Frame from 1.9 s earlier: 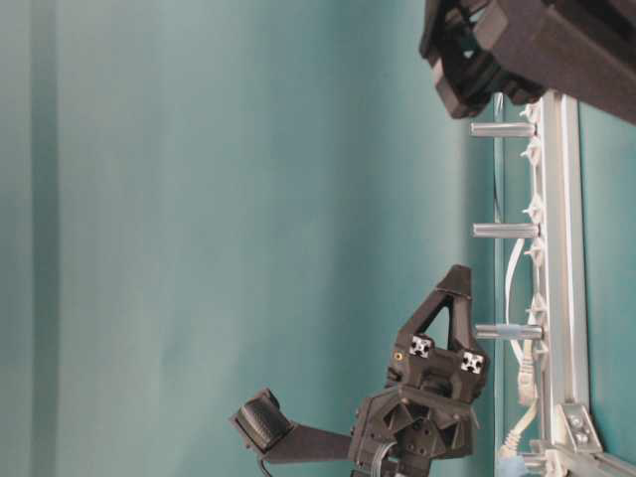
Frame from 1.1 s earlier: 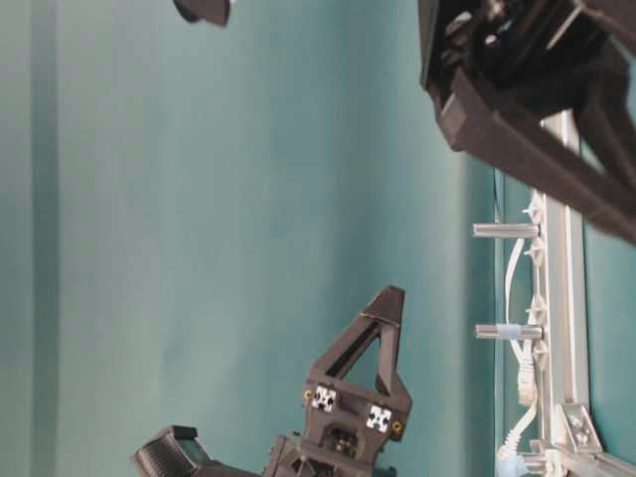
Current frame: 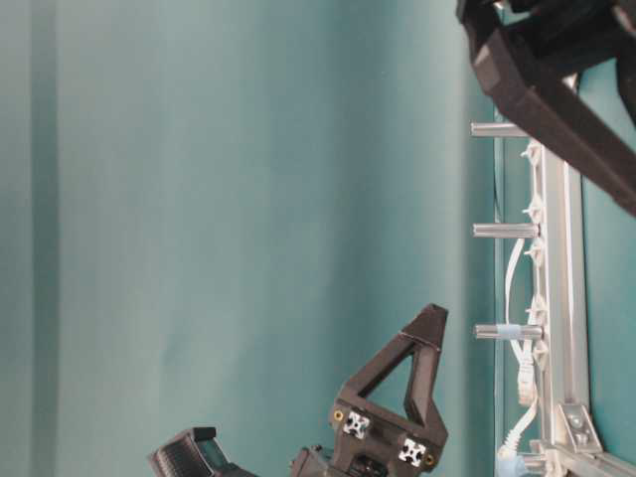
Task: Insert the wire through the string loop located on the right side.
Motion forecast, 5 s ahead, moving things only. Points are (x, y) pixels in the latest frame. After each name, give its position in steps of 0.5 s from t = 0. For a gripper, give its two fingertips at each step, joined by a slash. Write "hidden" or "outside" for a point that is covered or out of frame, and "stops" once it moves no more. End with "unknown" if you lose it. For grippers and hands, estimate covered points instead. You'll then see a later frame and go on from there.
left gripper: (439, 306)/(436, 308) (448, 310)/(444, 312) (453, 312)/(449, 314) (456, 314)/(452, 314) (468, 317)/(462, 316) (469, 317)/(463, 316) (469, 317)/(463, 316) (477, 321)/(468, 320) (485, 324)/(473, 324) (490, 324)/(478, 324) (489, 319)/(478, 320)

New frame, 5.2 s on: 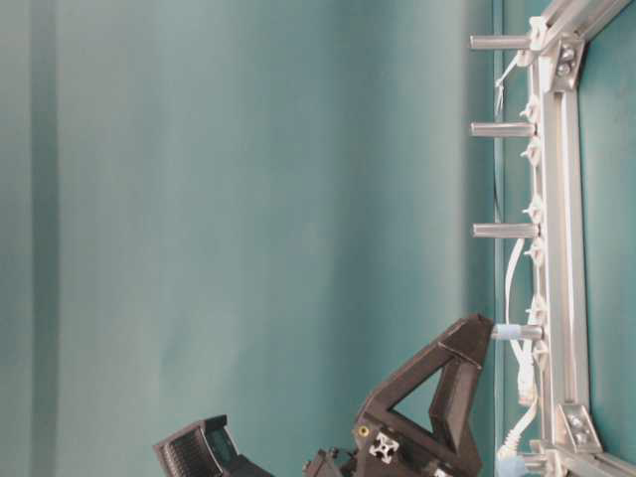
left gripper: (487, 317)/(476, 318) (474, 308)/(465, 309) (469, 303)/(460, 304) (460, 295)/(453, 295) (461, 295)/(454, 295) (461, 294)/(454, 294) (460, 293)/(453, 293) (459, 292)/(452, 292) (458, 290)/(450, 290) (458, 288)/(448, 289) (464, 290)/(449, 290)

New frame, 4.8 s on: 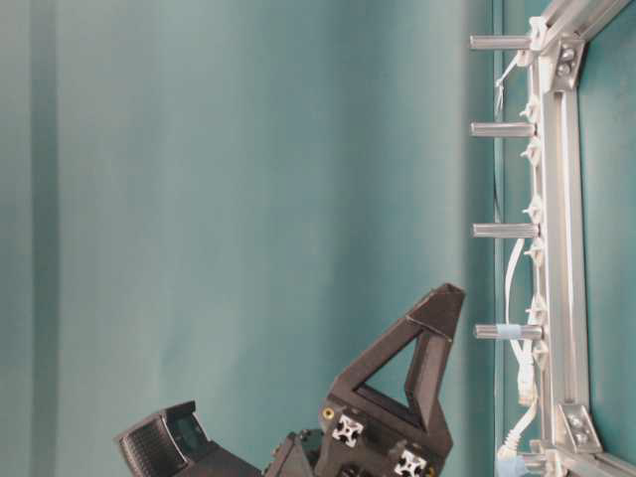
left gripper: (458, 287)/(447, 288) (472, 293)/(453, 292) (544, 337)/(509, 314) (592, 329)/(544, 301) (629, 143)/(589, 153) (632, 18)/(590, 38) outside outside outside outside outside

